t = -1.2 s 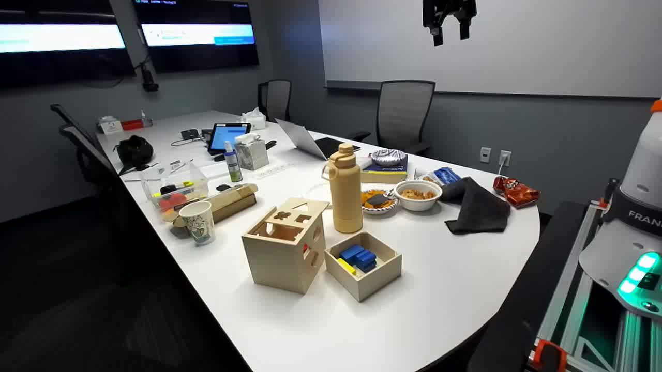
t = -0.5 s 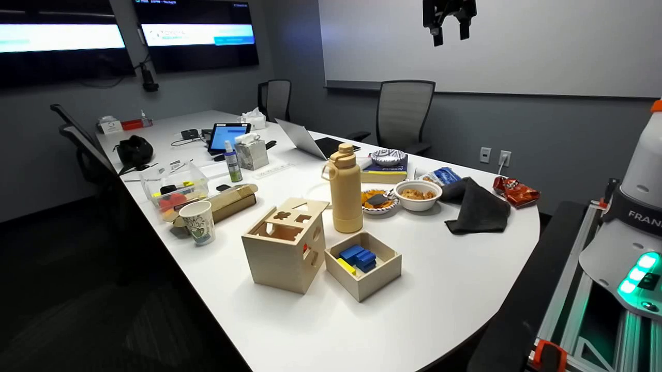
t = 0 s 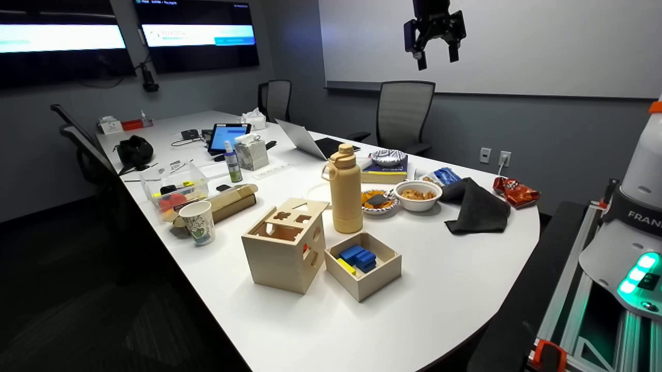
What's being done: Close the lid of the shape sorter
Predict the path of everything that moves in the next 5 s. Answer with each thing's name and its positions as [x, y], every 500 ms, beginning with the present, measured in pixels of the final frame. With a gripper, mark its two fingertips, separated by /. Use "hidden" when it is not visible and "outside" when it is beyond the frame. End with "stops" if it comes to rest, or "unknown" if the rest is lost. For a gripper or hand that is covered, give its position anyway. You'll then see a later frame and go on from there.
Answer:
gripper: [454, 61]/[425, 69] [405, 98]/[372, 108] [367, 144]/[334, 156] [347, 169]/[315, 180] [337, 176]/[305, 187] [335, 176]/[304, 187] [333, 180]/[298, 189] [331, 184]/[296, 188] [332, 190]/[300, 192] stops

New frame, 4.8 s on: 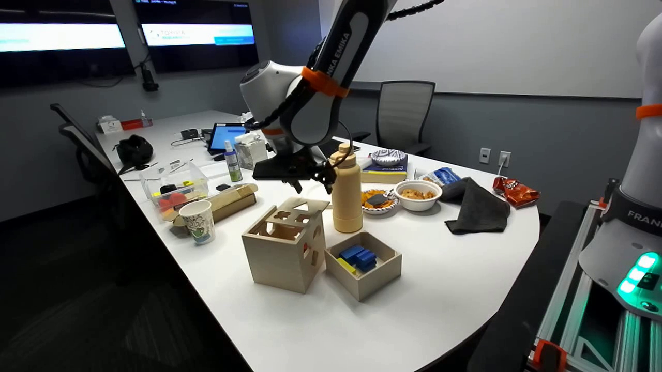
wooden lid with shape cutouts: [297, 212] [297, 212] [297, 212] [296, 214] [295, 217] [291, 220] [287, 225] [281, 230] [278, 233] stops
gripper: [329, 191]/[301, 191] [331, 194]/[305, 194] [329, 195]/[304, 195] [330, 197]/[304, 199] [330, 200]/[304, 203] [327, 202]/[300, 207] [324, 206]/[296, 210] [321, 209]/[292, 215] [319, 215]/[290, 221] [320, 215]/[289, 222] [312, 208]/[281, 214]

